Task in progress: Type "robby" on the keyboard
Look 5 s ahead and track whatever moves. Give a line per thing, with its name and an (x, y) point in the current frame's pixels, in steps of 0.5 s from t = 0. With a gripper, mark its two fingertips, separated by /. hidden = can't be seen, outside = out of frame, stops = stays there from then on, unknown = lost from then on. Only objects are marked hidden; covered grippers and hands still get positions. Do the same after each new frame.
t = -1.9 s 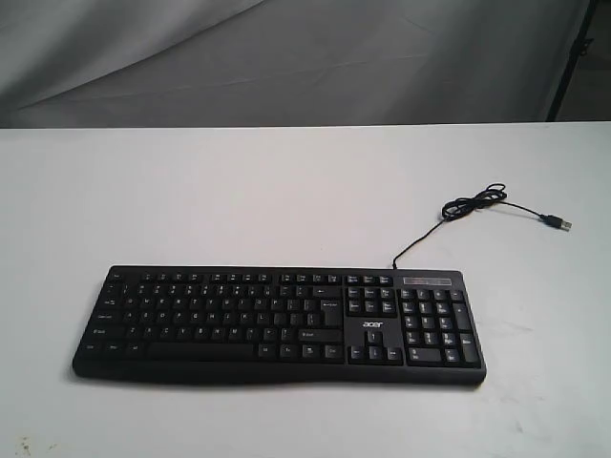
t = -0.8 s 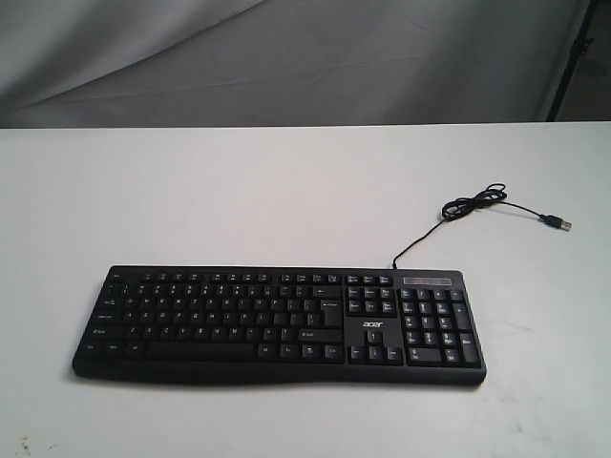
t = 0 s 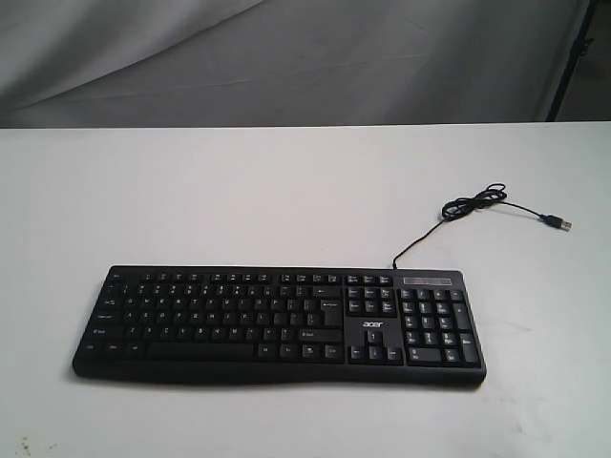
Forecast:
robot's right gripper: outside (440, 165)/(440, 165) (225, 194)/(225, 194) (168, 265)/(168, 265) (170, 290)/(170, 290) (172, 286)/(172, 286) (165, 293)/(165, 293) (170, 302)/(170, 302) (193, 264)/(193, 264) (254, 282)/(254, 282) (251, 294)/(251, 294)

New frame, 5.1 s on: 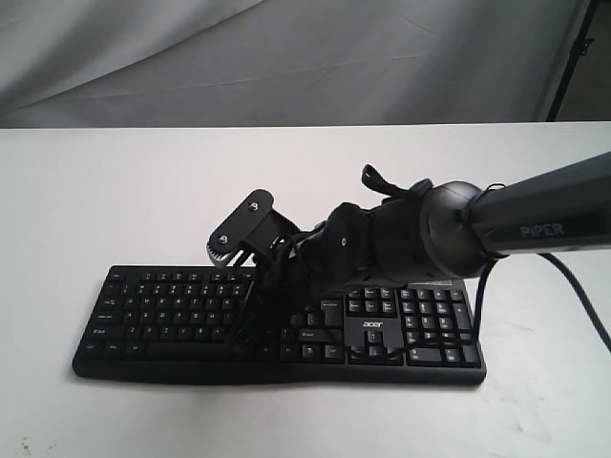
robot's right gripper: (252, 296)/(252, 296) (254, 299)/(254, 299) (244, 275)/(244, 275) (182, 304)/(182, 304) (175, 320)/(175, 320) (185, 327)/(185, 327) (190, 334)/(190, 334) (192, 315)/(192, 315) (197, 329)/(197, 329) (195, 294)/(195, 294) (209, 273)/(209, 273)

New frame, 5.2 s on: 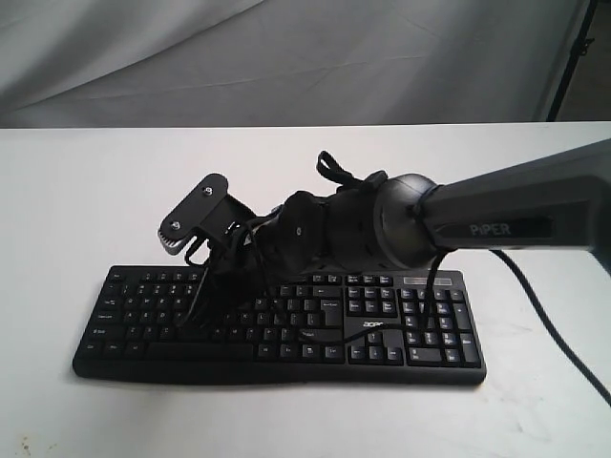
robot's right gripper: (209, 280)/(209, 280) (206, 296)/(206, 296) (208, 301)/(208, 301) (203, 291)/(203, 291) (242, 270)/(242, 270) (366, 214)/(366, 214) (518, 155)/(518, 155) outside outside outside outside

